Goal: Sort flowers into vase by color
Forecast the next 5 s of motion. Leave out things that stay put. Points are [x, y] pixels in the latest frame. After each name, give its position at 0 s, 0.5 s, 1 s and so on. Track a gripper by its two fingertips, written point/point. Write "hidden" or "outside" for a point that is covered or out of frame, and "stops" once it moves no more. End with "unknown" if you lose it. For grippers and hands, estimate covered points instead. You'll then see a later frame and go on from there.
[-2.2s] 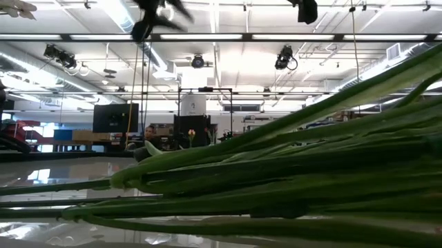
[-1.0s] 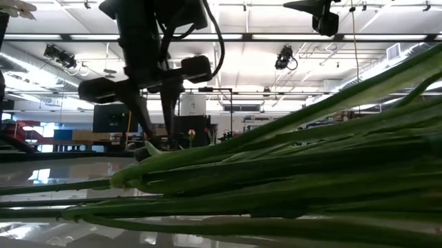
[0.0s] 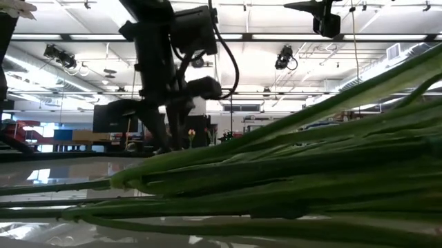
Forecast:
red flower stem with leaves: hidden hidden hidden hidden hidden hidden [252, 3] [253, 3] [267, 9] [297, 6] hidden
robot's left gripper: [168, 154]/[179, 152] [188, 153]/[199, 149] [180, 175]/[193, 172] [180, 179]/[181, 179] [206, 120]/[206, 120] [241, 34]/[241, 33] outside outside outside outside outside
robot's right gripper: outside/[287, 5] outside/[287, 7] outside/[288, 6] outside/[287, 7] outside/[285, 10] outside/[277, 5] outside outside outside outside outside

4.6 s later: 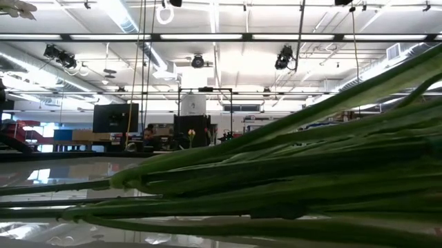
red flower stem with leaves: [304, 6] hidden [394, 7] hidden hidden hidden hidden [404, 1] [410, 4] [416, 15] [412, 23]
robot's right gripper: outside outside [389, 13]/[389, 14] outside outside outside outside outside outside outside outside

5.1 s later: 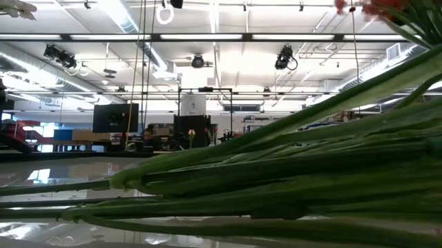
red flower stem with leaves: [411, 24] [398, 34] [407, 30] [417, 27] [414, 24] [414, 24] [414, 24] [414, 24] [414, 24] [416, 22] [421, 15]
red vase: hidden [394, 127] [406, 127] [434, 124] [436, 124] [436, 124] [436, 124] [436, 124] [436, 124] [436, 124] hidden
robot's right gripper: outside outside outside outside outside outside outside/[385, 9] [388, 47]/[388, 57] [377, 102]/[377, 102] [393, 150]/[393, 151] [434, 147]/[434, 148]

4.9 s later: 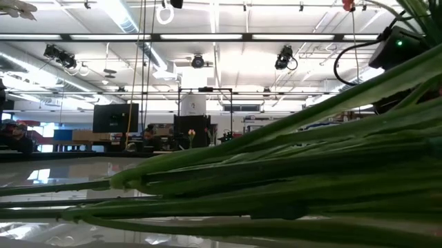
robot's left gripper: outside outside outside outside outside outside [243, 9]/outside [257, 125]/[256, 117] [196, 171]/[181, 162] [230, 156]/[207, 138] [244, 140]/[217, 112]
robot's right gripper: [423, 148]/[423, 148] outside [380, 123]/[383, 131] [314, 33]/[313, 49] [294, 44]/[293, 57] outside/[265, 9] outside/[263, 7] outside/[267, 5] [268, 7]/[268, 21] [268, 15]/[269, 28] [268, 14]/[269, 27]

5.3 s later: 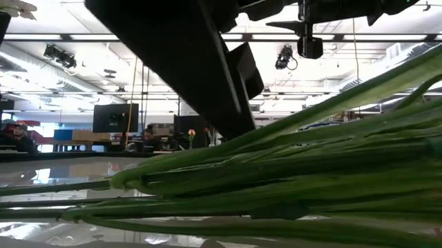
red flower bunch with green leaves: [304, 172] [309, 178] [313, 183] [316, 180] [313, 135] [288, 35] [267, 66] [257, 61] [261, 42] [265, 22] [272, 12]
robot's left gripper: [246, 144]/[222, 119] [223, 156]/[184, 137] [215, 155]/[175, 137] [200, 208]/[179, 209] [194, 156]/[191, 155] [223, 43]/[223, 41] [237, 85]/[237, 84] [251, 56]/[251, 55] [265, 3]/[265, 2] outside outside
robot's right gripper: [268, 9]/[269, 23] [268, 7]/[269, 21] [268, 6]/[269, 20] [268, 5]/[268, 19] [268, 5]/[268, 18] outside/[267, 7] outside outside outside/[296, 6] outside/[279, 8] outside

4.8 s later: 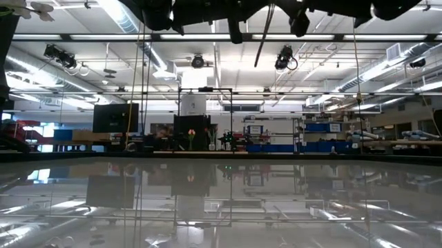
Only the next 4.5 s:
red flower bunch with green leaves: [268, 10] [279, 13] [290, 17] [329, 15] [386, 8] hidden hidden hidden hidden hidden
robot's left gripper: outside outside [261, 8]/outside outside outside stops
robot's right gripper: outside outside outside [314, 7]/[314, 8] [366, 15]/[366, 16] outside outside outside outside outside

